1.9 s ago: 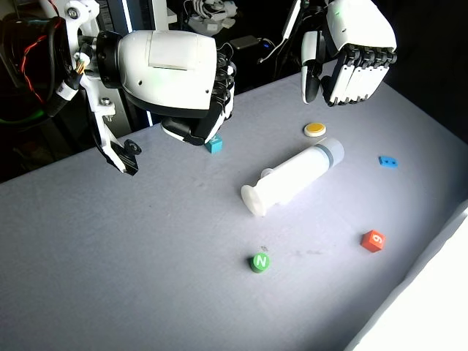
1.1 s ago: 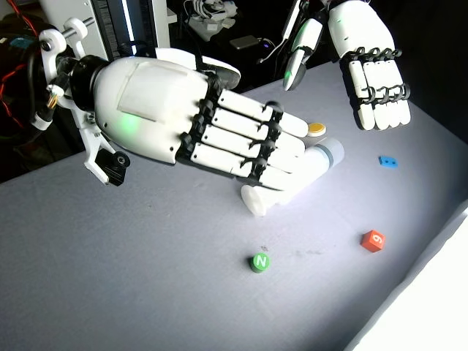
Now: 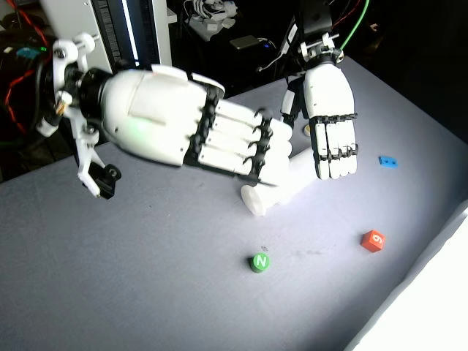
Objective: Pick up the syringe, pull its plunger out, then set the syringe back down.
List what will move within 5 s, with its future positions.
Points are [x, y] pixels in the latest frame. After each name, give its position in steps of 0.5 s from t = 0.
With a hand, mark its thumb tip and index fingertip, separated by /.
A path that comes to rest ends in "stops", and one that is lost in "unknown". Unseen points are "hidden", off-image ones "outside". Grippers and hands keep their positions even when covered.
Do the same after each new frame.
large white plastic syringe: [292, 176] [292, 176] [292, 176] [290, 174] [289, 172] [287, 171] [288, 164] [297, 151] [302, 140] [303, 136] [304, 135]
left robot hand: [223, 91]/[292, 132] [224, 93]/[292, 139] [224, 94]/[291, 139] [224, 93]/[291, 138] [225, 93]/[290, 138] [225, 95]/[290, 139] [225, 97]/[291, 135] [237, 98]/[307, 126] [257, 104]/[334, 130] [260, 118]/[339, 147] [260, 129]/[334, 158]
right robot hand: [285, 132]/[323, 179] [285, 138]/[324, 189] [281, 142]/[317, 196] [282, 146]/[311, 200] [283, 149]/[305, 197] [281, 146]/[299, 186] [280, 139]/[296, 178] [285, 127]/[305, 170] [284, 118]/[309, 164] [280, 119]/[309, 162] [280, 122]/[310, 162]

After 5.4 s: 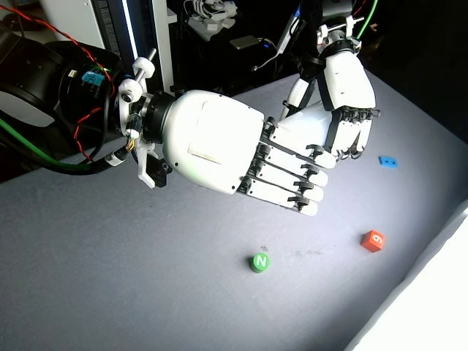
large white plastic syringe: [306, 135] [306, 135] [306, 135] [305, 135] [301, 136] [295, 139] [291, 141] [286, 144] [280, 147] [275, 150] [275, 151]
left robot hand: [266, 137]/[336, 162] [270, 144]/[322, 164] [273, 148]/[306, 165] [272, 150]/[297, 163] [268, 152]/[288, 164] [258, 156]/[279, 169] [250, 159]/[271, 173] [243, 162]/[265, 179] [232, 165]/[255, 183] [224, 166]/[250, 188] [225, 138]/[290, 210]

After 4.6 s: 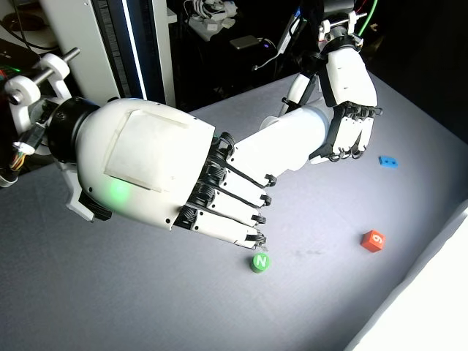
large white plastic syringe: [275, 150] [275, 151] [271, 155] [262, 163] [254, 171] [251, 175] [250, 178] [252, 179] stops
left robot hand: [223, 166]/[249, 189] [225, 135]/[294, 212] [225, 116]/[316, 222] [221, 113]/[304, 209] [219, 111]/[296, 196] [221, 112]/[296, 192] [221, 113]/[296, 190] [221, 113]/[297, 189] [222, 113]/[298, 187] [219, 118]/[262, 184] [211, 139]/[213, 169]
right robot hand: [280, 121]/[311, 162] [282, 122]/[313, 162] [281, 125]/[310, 164] [277, 132]/[301, 168] [273, 139]/[294, 173] [265, 146]/[290, 178] [258, 149]/[291, 184] [250, 147]/[300, 191] [242, 146]/[309, 198] [256, 131]/[305, 174] [289, 129]/[311, 140]

